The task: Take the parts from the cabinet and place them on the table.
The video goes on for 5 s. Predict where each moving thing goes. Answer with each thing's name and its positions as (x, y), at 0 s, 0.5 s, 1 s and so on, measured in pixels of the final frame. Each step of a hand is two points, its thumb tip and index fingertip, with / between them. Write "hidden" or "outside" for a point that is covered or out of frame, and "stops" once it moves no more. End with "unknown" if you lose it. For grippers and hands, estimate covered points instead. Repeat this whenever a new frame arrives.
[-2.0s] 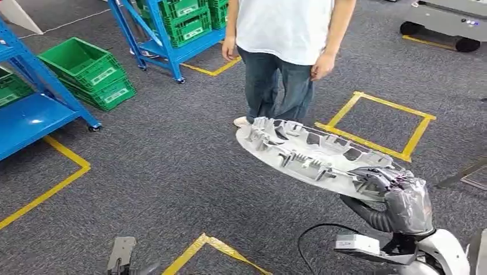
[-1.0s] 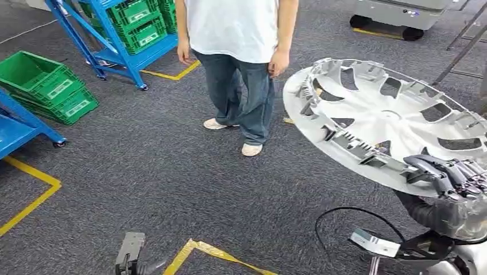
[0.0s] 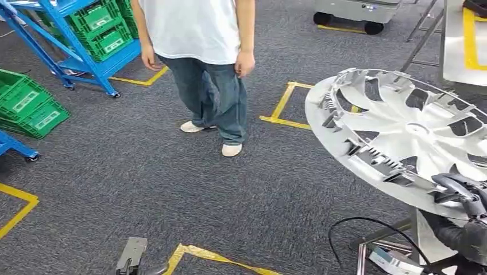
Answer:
silver wheel cover: (415, 143) (426, 145) (444, 150) (445, 151) (449, 149) (453, 146) (457, 143) (462, 145) (470, 147) (477, 149) (482, 152)
right robot hand: (414, 202)/(432, 178) (425, 207)/(445, 182) (445, 214)/(467, 189) (446, 215)/(468, 190) (450, 213)/(472, 188) (453, 210)/(478, 187) (457, 207)/(483, 185) (462, 211)/(485, 188) (470, 214)/(486, 191) outside outside
human hand on the left: (153, 65)/(152, 71) (132, 68)/(132, 74) (107, 73)/(108, 79) (80, 78)/(80, 85) outside outside outside outside outside outside outside
human hand on the right: (237, 71)/(239, 77) (218, 71)/(221, 77) (194, 72)/(198, 78) (171, 75)/(174, 81) (143, 79)/(148, 86) (115, 84)/(121, 91) (86, 89)/(94, 96) (61, 94)/(69, 101) (32, 105)/(41, 112) outside outside

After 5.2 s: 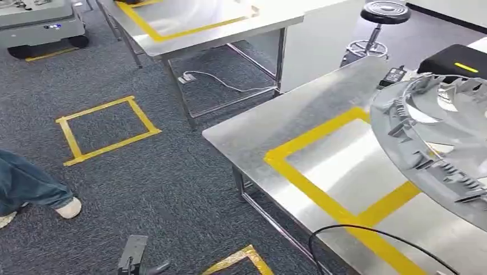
silver wheel cover: (484, 153) (484, 156) (486, 163) (485, 163) (484, 162) (482, 161) (472, 169) (468, 172) stops

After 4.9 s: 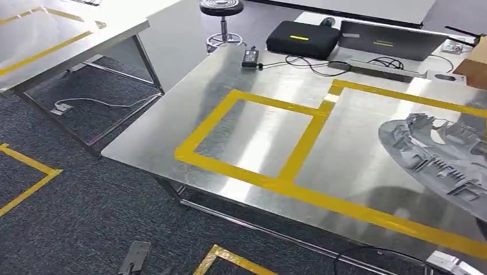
silver wheel cover: (468, 172) (470, 171) (485, 169) (485, 172) (483, 168) (469, 162) (449, 166) (429, 165) (421, 158) (423, 155) (425, 155)
right robot hand: (473, 213)/(486, 194) (469, 207)/(485, 190) outside outside outside (464, 182)/(470, 165) (434, 191)/(437, 172) (408, 194)/(411, 176) (397, 188)/(401, 170) (398, 183)/(405, 164) (400, 181)/(408, 162)
left robot hand: (170, 269)/(137, 273) outside outside outside (175, 269)/(142, 273) (176, 268)/(142, 273) (179, 267)/(145, 271) (181, 267)/(147, 271) stops

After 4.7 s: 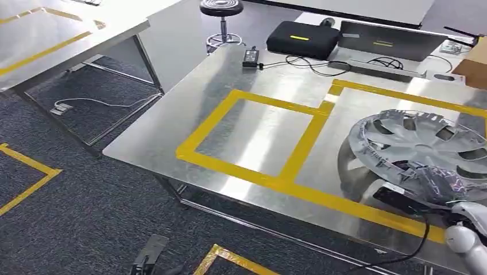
right robot hand: (400, 182)/(408, 163) (400, 181)/(408, 162) (400, 180)/(409, 161) (401, 177)/(409, 158) (402, 174)/(410, 156) (395, 178)/(406, 149) (386, 182)/(397, 139) (367, 182)/(387, 131) (383, 202)/(431, 153) (407, 239)/(466, 181) outside
left robot hand: (184, 265)/(148, 270) (183, 263)/(147, 269) (181, 261)/(145, 268) (184, 257)/(145, 267) (185, 257)/(145, 266) (179, 251)/(144, 266) (167, 240)/(142, 266) (154, 244)/(138, 268) (147, 248)/(133, 271) (144, 253)/(131, 273) (144, 255)/(131, 273)

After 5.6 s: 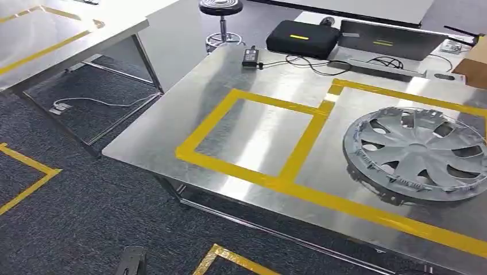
silver wheel cover: (419, 154) (419, 154) (421, 155) (423, 156) (410, 141) (396, 126) (397, 113) (442, 124) (482, 143) (486, 163) hidden
left robot hand: (146, 256)/(132, 273) (145, 257)/(132, 273) (141, 257)/(128, 273) (136, 258)/(123, 273) (134, 259)/(121, 273) (132, 259)/(119, 273) (134, 260)/(121, 273) (133, 261)/(120, 273) (132, 260)/(120, 274) (131, 263)/(118, 274) (134, 264)/(121, 274)
human hand on the right: outside outside outside outside outside outside outside outside outside (43, 95)/(50, 101) (107, 83)/(112, 88)

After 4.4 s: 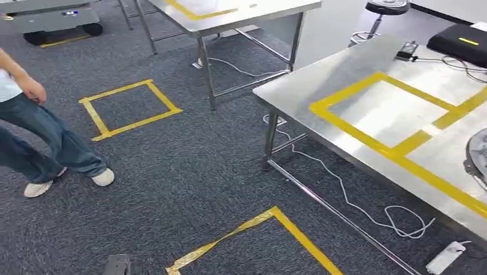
left robot hand: (130, 263)/(117, 274) (134, 264)/(121, 274) (135, 264)/(123, 274) (137, 264)/(124, 274) (140, 262)/(128, 274) (140, 260)/(127, 273) (139, 260)/(127, 273) (138, 261)/(124, 274) stops
human hand on the left: outside (4, 112)/(6, 117) (65, 93)/(66, 99) (126, 74)/(126, 81) (181, 67)/(179, 73) (238, 63)/(234, 69) (288, 64)/(284, 69) (349, 74)/(343, 79) (407, 86)/(400, 90) outside outside
human hand on the right: (30, 97)/(37, 103) (95, 84)/(100, 90) (153, 76)/(157, 81) (211, 67)/(213, 72) (265, 67)/(266, 72) (323, 72)/(323, 77) (375, 80)/(374, 85) (440, 101)/(441, 106) outside outside outside

